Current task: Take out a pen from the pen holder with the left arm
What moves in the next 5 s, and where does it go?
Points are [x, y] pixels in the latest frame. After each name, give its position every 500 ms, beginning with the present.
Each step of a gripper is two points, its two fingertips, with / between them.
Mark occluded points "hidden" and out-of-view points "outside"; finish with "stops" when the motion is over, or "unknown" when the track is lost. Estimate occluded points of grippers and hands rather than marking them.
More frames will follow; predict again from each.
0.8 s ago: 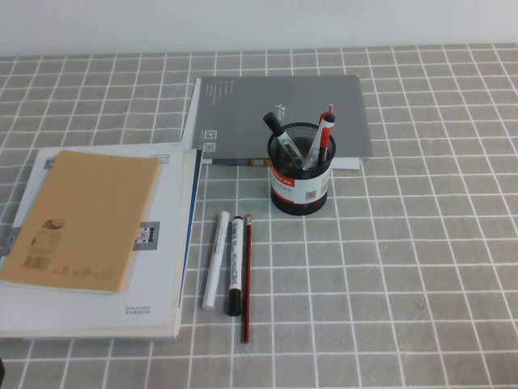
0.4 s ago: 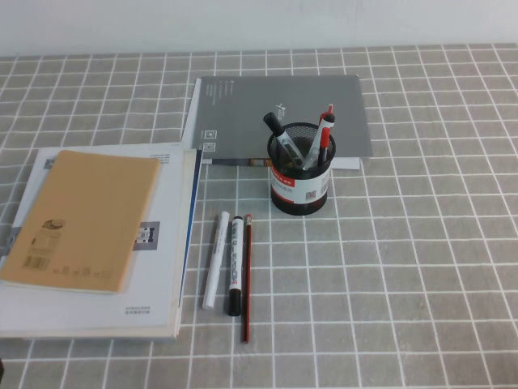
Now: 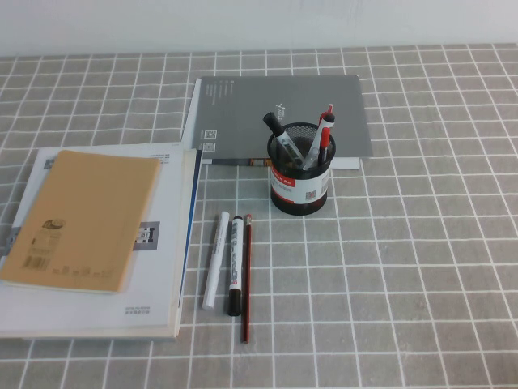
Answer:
black-capped whiteboard marker: [292, 152] [292, 152] [292, 152] [292, 152] [292, 152] [292, 152] [294, 152] [295, 152] [294, 150] [292, 135] [262, 92]
black robot gripper: outside outside outside [63, 168]/[89, 247] [147, 148]/[169, 213] [216, 119]/[249, 148] [239, 112]/[276, 117] [263, 115]/[287, 114] [274, 113]/[287, 111] [274, 88]/[287, 88] [253, 43]/[270, 45]

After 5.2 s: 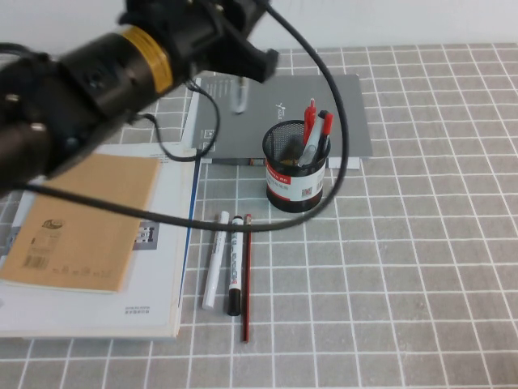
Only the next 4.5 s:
black-capped whiteboard marker: [241, 70] [197, 223] [210, 266] [219, 266] [222, 264] stops
white pen: [216, 260] [216, 260] [216, 260] [209, 260] stops
black-capped whiteboard marker: [236, 266] [236, 266] [236, 266] [249, 266] [260, 266] [262, 266] stops
red pencil: [247, 278] [247, 278] [247, 278] [260, 278] [271, 278] [273, 278] [276, 278] stops
black robot gripper: [238, 23]/[257, 24] [200, 163]/[218, 161] [207, 211]/[225, 207] [209, 207]/[232, 204] [198, 206]/[221, 214] [170, 219]/[187, 253] [141, 232]/[153, 292] [125, 240]/[133, 316] outside outside

